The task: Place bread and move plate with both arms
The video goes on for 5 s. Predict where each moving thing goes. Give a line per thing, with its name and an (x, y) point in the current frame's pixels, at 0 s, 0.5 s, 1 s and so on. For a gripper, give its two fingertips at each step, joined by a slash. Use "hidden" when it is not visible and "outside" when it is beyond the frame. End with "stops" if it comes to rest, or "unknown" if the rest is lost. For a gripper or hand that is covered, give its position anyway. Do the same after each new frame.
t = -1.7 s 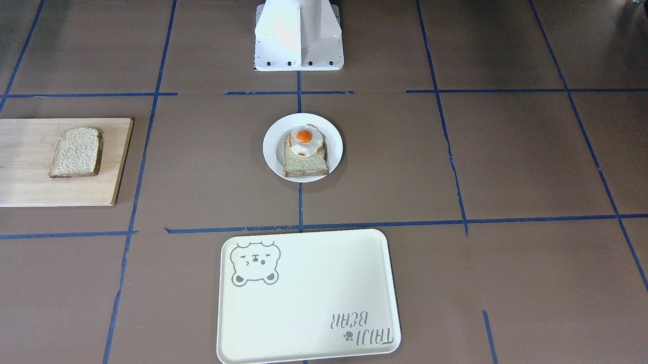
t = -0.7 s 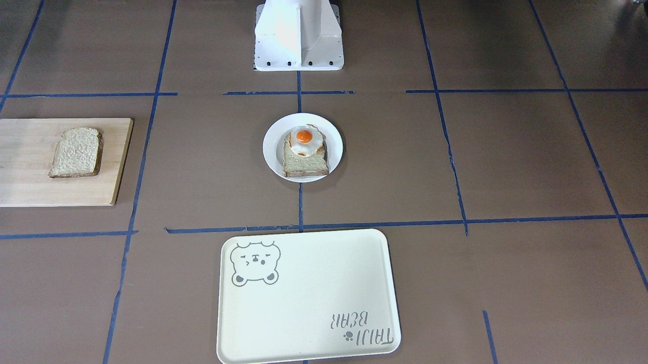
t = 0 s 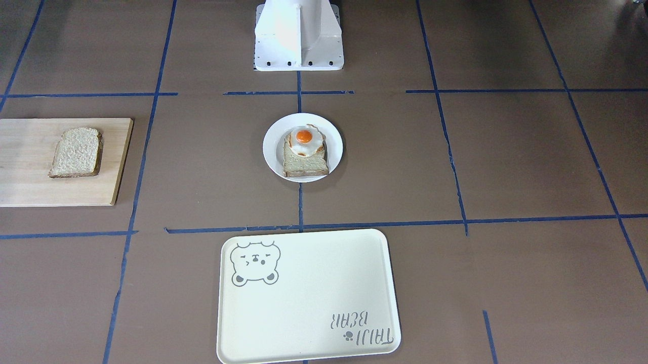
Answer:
robot's right gripper: outside outside outside outside (15, 130)/outside (50, 142)/(18, 145) (71, 150)/(39, 152) (72, 154)/(40, 155) (69, 155)/(41, 156) (69, 156)/(46, 156) (62, 157)/(57, 157)

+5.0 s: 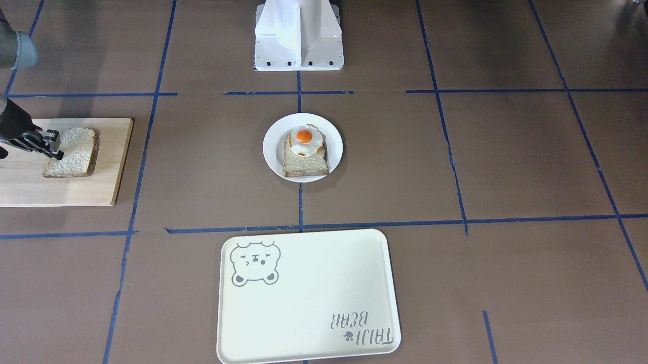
plain bread slice: (70, 153) (76, 153) (80, 152) (82, 152) (161, 147) (233, 144) (270, 143) (305, 142) stops
robot's right gripper: (62, 157)/(57, 157) (63, 156)/(60, 156) (64, 149)/(61, 149) (55, 145)/(53, 146) (134, 148)/(132, 149) (247, 136)/(245, 136) (279, 135)/(276, 136) (286, 140)/(284, 141) (288, 141)/(286, 142) (290, 141)/(282, 143) (271, 150)/(244, 159)

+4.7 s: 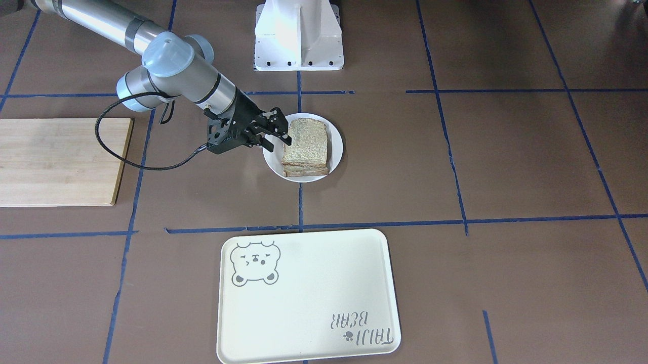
robot's left gripper: outside outside (612, 160)/(581, 157) (516, 171)/(489, 168) (438, 166)/(416, 165) (384, 153)/(364, 152) (355, 154)/(340, 154) (347, 151)/(334, 151) (338, 145)/(328, 145) (333, 142)/(325, 141) (328, 141)/(324, 141)
robot's right gripper: (288, 142)/(272, 149) (237, 165)/(207, 174) (153, 199)/(116, 210) (56, 213)/(10, 227) outside outside outside stops

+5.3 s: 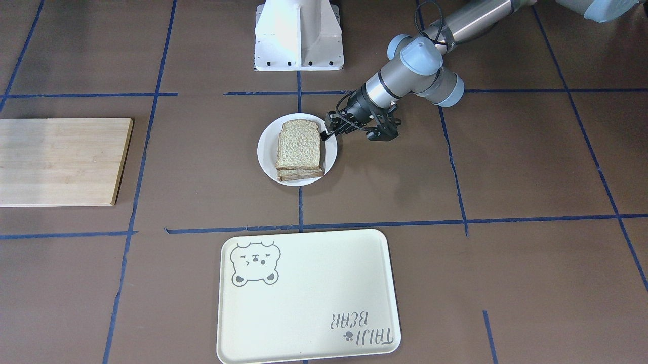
plain bread slice: (299, 146) (288, 148) (284, 164) (294, 209) (304, 253) (312, 287) (314, 294) (317, 297) (322, 296) stops
round white plate: (297, 150) (286, 151) (282, 166) (292, 210) (302, 254) (310, 287) (314, 292) (318, 295) stops
egg-topped bread slice: (300, 157) (289, 160) (286, 177) (298, 220) (309, 263) (318, 296) (322, 302) (324, 305) stops
robot's left gripper: (325, 140)/(322, 140) (313, 134)/(312, 134) (299, 140)/(298, 140) (301, 177)/(300, 177) (316, 228)/(316, 228) (320, 255)/(319, 255) (326, 262)/(325, 263) (357, 261)/(347, 273) (446, 252)/(429, 267) (610, 222)/(583, 226) outside

